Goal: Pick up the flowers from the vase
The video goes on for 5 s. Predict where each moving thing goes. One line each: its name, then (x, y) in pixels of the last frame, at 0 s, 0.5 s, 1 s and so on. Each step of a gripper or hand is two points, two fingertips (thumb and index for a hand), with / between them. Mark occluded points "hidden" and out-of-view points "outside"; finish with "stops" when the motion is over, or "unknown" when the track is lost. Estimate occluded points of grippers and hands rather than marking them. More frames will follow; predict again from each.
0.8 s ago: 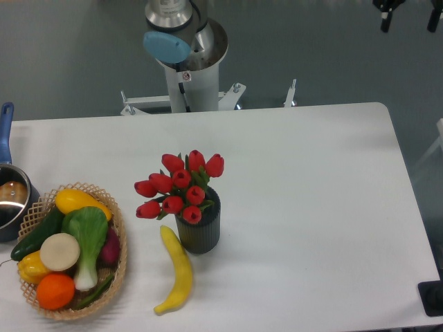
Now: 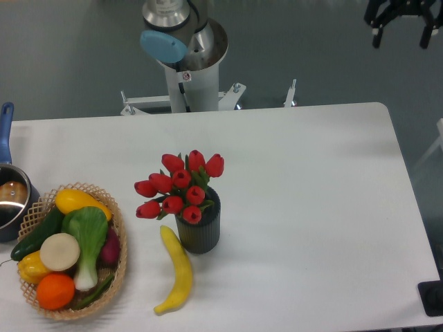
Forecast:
gripper: (423, 43)/(377, 43) (419, 62)/(373, 66) (407, 88)/(363, 89) (361, 119)/(317, 113) (329, 134)/(286, 124) (296, 149)/(255, 133) (260, 177)/(224, 152) (236, 190)/(204, 163) (224, 199)/(193, 170) (208, 209)/(180, 179) (206, 212)/(178, 181)

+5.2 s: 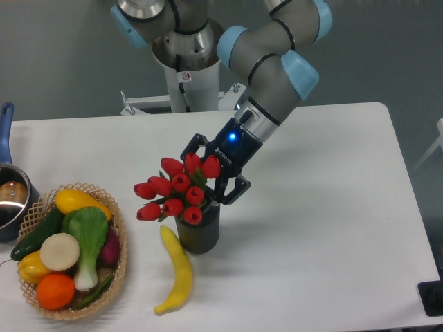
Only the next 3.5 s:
red tulip bouquet: (180, 192) (180, 193) (191, 176) (202, 160) (212, 139) (213, 125) (214, 115) (255, 93)
dark ribbed cylindrical vase: (198, 221) (200, 222) (205, 222) (209, 222) (222, 217) (224, 215) (217, 216) (214, 223)
human hand: outside outside outside outside (198, 304)/(244, 302) (196, 279)/(243, 272) (192, 239)/(240, 226) (191, 259)/(237, 245)
gripper: (199, 210)/(179, 187) (199, 205)/(185, 191) (200, 196)/(184, 181) (219, 178)/(200, 164) (250, 153)/(228, 143) (226, 138)/(206, 128) (227, 134)/(207, 124) (249, 114)/(226, 105)

